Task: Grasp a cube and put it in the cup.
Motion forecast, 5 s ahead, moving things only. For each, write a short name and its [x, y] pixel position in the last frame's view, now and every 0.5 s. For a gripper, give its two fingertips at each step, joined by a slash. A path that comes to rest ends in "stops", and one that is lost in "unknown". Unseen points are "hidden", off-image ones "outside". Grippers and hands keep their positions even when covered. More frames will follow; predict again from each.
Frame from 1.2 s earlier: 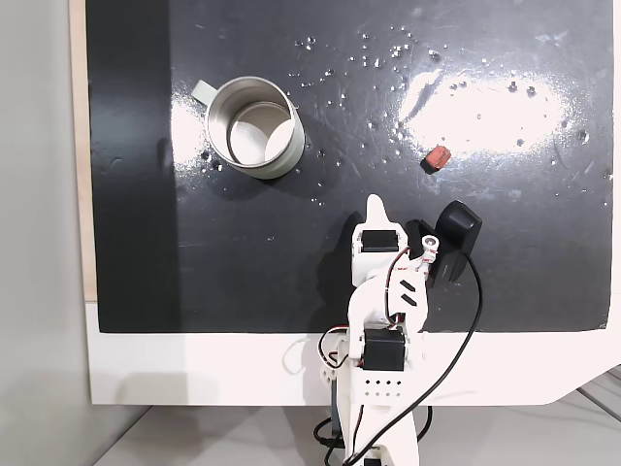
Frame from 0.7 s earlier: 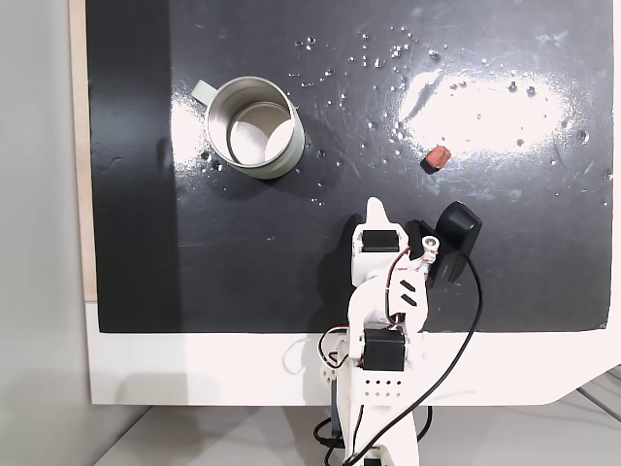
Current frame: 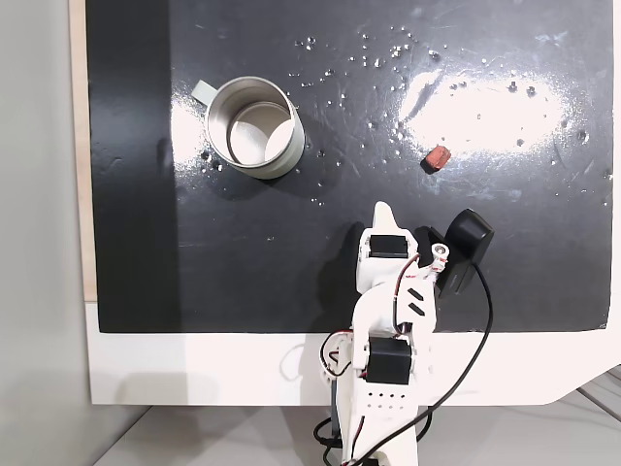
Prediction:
gripper: [387, 207]/[387, 207] [415, 206]/[415, 206] [433, 190]/[433, 190] [442, 179]/[442, 179] [456, 167]/[456, 167] [461, 146]/[461, 146] [447, 147]/[446, 146] [446, 164]/[425, 130] [442, 171]/[422, 140] [439, 175]/[422, 146] [445, 177]/[430, 152]

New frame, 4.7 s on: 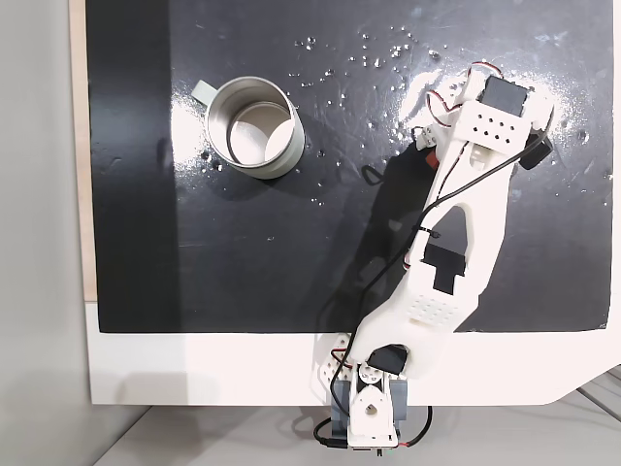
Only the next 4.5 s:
small red cube: [438, 157] [444, 163] [447, 168] [445, 149] hidden hidden hidden hidden hidden hidden
gripper: [439, 179]/[422, 153] [450, 175]/[437, 154] [453, 177]/[447, 167] [453, 157]/[448, 145] [459, 140]/[454, 126] [420, 85]/[416, 69] [315, 55]/[309, 40] [257, 98]/[249, 87] [245, 125]/[236, 116] [249, 131]/[214, 94]

